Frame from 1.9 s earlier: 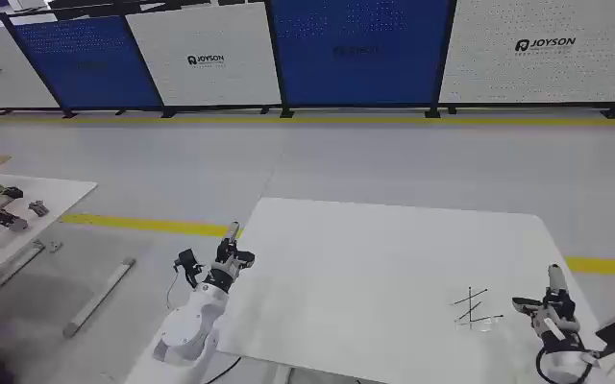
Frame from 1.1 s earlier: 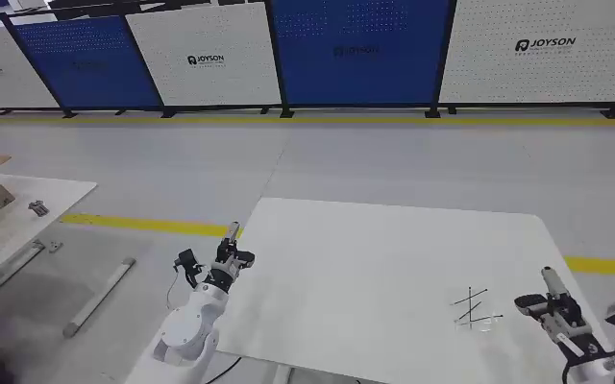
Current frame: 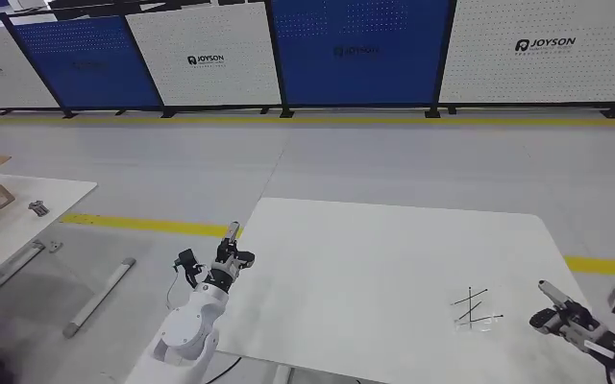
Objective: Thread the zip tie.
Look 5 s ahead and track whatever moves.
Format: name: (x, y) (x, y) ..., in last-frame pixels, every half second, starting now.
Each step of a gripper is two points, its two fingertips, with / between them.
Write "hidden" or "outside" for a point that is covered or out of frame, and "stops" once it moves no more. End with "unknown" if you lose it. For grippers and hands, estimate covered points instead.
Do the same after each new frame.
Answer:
robot's right gripper: (542, 282)/(534, 315) (536, 283)/(532, 317) (527, 298)/(529, 325) (523, 297)/(528, 326) (507, 302)/(524, 328) (505, 302)/(523, 328) (517, 292)/(529, 314) (510, 309)/(520, 323) (504, 295)/(518, 316) (501, 293)/(517, 317) (501, 304)/(524, 322)

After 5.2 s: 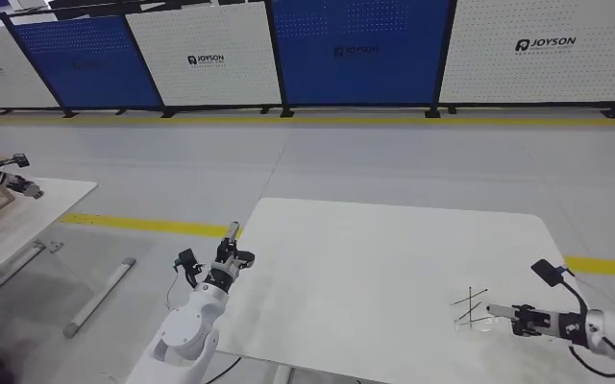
robot's right gripper: (489, 309)/(512, 323) (489, 306)/(512, 322) (487, 304)/(507, 321) (489, 309)/(502, 322) (493, 312)/(499, 319) (494, 312)/(499, 318) (496, 313)/(497, 313) (500, 304)/(500, 304) (496, 308)/(496, 308) stops

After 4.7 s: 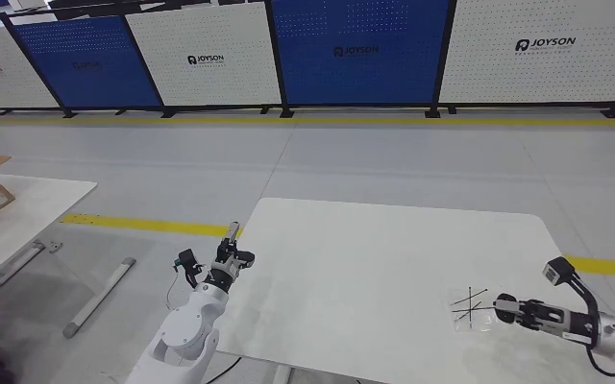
black zip tie: (477, 308) (474, 315) (461, 304) (455, 302) (449, 298) (446, 295) (447, 295) (433, 282) (423, 279) (404, 276) (384, 273)
robot's left gripper: (247, 252)/(236, 220) (247, 252)/(236, 220) (247, 252)/(236, 220) (247, 252)/(236, 220) (247, 252)/(236, 220) (246, 249)/(235, 217) (288, 260)/(291, 232) (304, 274)/(303, 249) (317, 283)/(319, 259) (338, 297)/(343, 279) (343, 297)/(347, 276)
robot's right gripper: (492, 304)/(492, 305) (492, 310)/(492, 310) (488, 300)/(487, 300) (474, 300)/(474, 300) (478, 293)/(477, 293) (469, 295)/(469, 295) (469, 295)/(469, 295) (454, 283)/(454, 283) (442, 279)/(441, 279) (405, 271)/(405, 271) (398, 271)/(398, 271)

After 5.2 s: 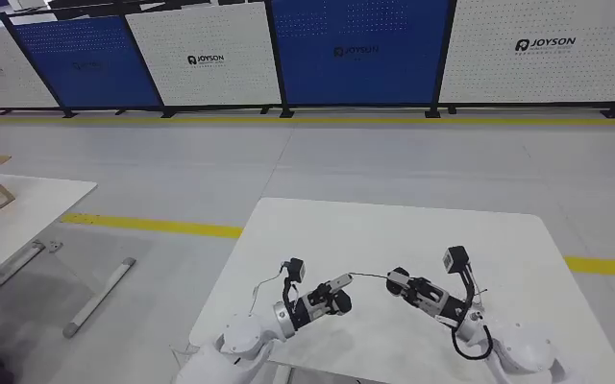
black zip tie: (372, 276) (358, 276) (357, 272) (357, 272) (357, 272) (356, 272) (356, 273) (356, 274) (356, 275) (355, 277) (355, 281)
robot's left gripper: (349, 297)/(351, 275) (350, 282)/(348, 259) (350, 282)/(348, 259) (356, 281)/(350, 257) (358, 280)/(356, 260) (357, 269)/(356, 256) (360, 269)/(360, 262) (362, 271)/(362, 268) (363, 272)/(364, 272) (362, 272)/(362, 271) (362, 279)/(362, 279)
robot's right gripper: (386, 274)/(386, 274) (373, 275)/(373, 275) (372, 271)/(372, 271) (372, 271)/(372, 271) (371, 272)/(371, 272) (370, 272)/(370, 273) (370, 272)/(370, 273) (370, 272)/(370, 273) (370, 272)/(370, 273) (378, 262)/(380, 281) (426, 253)/(410, 279)

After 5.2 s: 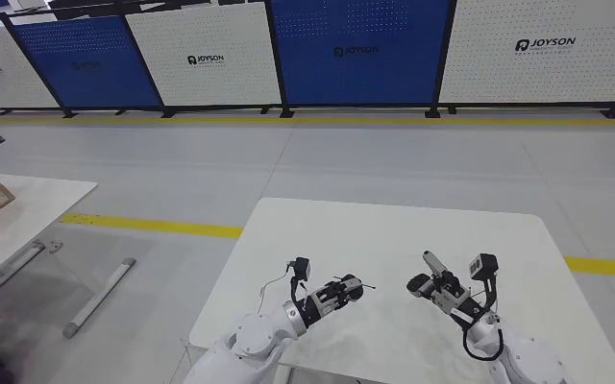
black zip tie: (355, 282) (354, 269) (353, 263) (350, 258) (343, 246) (339, 239) (352, 261) (358, 271) (357, 257) (362, 267) (372, 283)
robot's left gripper: (362, 279)/(362, 279) (361, 259)/(361, 259) (360, 259)/(360, 259) (359, 254)/(359, 254) (352, 242)/(352, 242) (344, 233)/(344, 233) (364, 263)/(364, 263) (366, 270)/(366, 270) (365, 251)/(365, 251) (367, 261)/(367, 261) (380, 281)/(381, 280)

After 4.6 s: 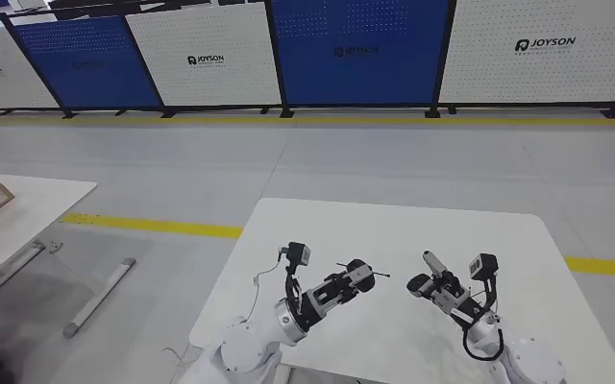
black zip tie: (363, 270) (374, 286) (372, 275) (375, 276) (379, 285) (382, 293) stops
robot's left gripper: (373, 266)/(373, 266) (382, 283)/(382, 283) (380, 271)/(380, 271) (384, 274)/(384, 273) (392, 290)/(392, 289) stops
robot's right gripper: (426, 253)/(410, 279) (426, 253)/(410, 279) (426, 253)/(410, 279) (426, 253)/(410, 279) (426, 253)/(410, 279) (436, 247)/(451, 274) (440, 248)/(465, 276) (440, 259)/(489, 274) (439, 260)/(487, 274) (432, 283)/(480, 287) (433, 284)/(481, 293)

